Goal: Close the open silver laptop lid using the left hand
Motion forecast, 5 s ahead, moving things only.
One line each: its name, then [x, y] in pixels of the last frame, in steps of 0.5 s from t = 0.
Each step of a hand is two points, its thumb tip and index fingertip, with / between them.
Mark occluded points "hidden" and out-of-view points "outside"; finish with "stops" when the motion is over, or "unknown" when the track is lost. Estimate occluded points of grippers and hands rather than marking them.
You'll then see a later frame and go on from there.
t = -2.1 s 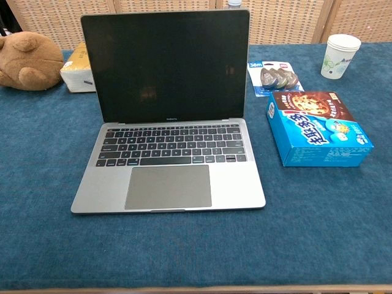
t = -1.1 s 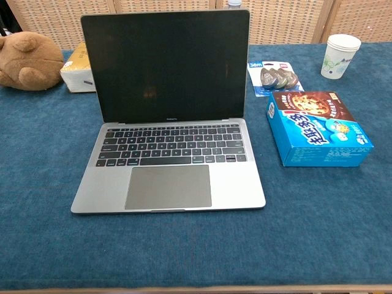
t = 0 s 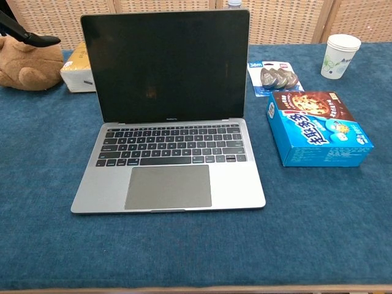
black and white robot hand: [60, 40]/[70, 0] [85, 32]/[98, 0] [118, 37]/[133, 0] [144, 47]/[160, 0] [152, 50]/[169, 2] [155, 53]/[171, 12] [156, 52]/[173, 12] [157, 51]/[175, 12] [159, 52]/[177, 13] [164, 54]/[185, 12] [164, 60]/[188, 17]

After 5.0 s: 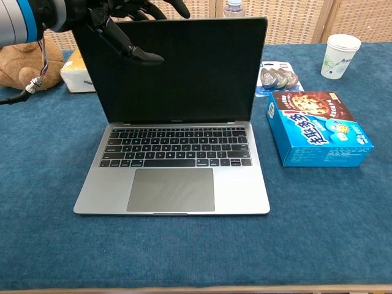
silver laptop: [173, 118] [173, 121] [173, 125] [173, 130] [172, 143] [172, 156] [172, 165] [172, 168] stops
black and white robot hand: [164, 60]/[188, 17] [165, 70]/[192, 27] [167, 72]/[198, 28] [168, 81]/[203, 36] [168, 100]/[208, 51] [160, 129]/[202, 79] [152, 164]/[196, 114] [142, 204]/[187, 152] [132, 235]/[177, 182] [125, 245]/[169, 192] [112, 217]/[153, 167]

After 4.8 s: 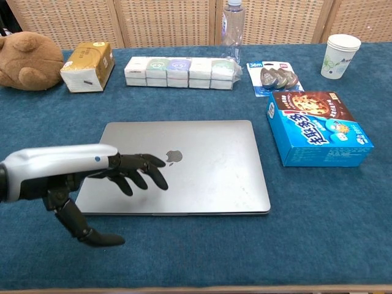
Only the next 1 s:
black and white robot hand: [124, 241]/[167, 189] [87, 171]/[126, 123] outside

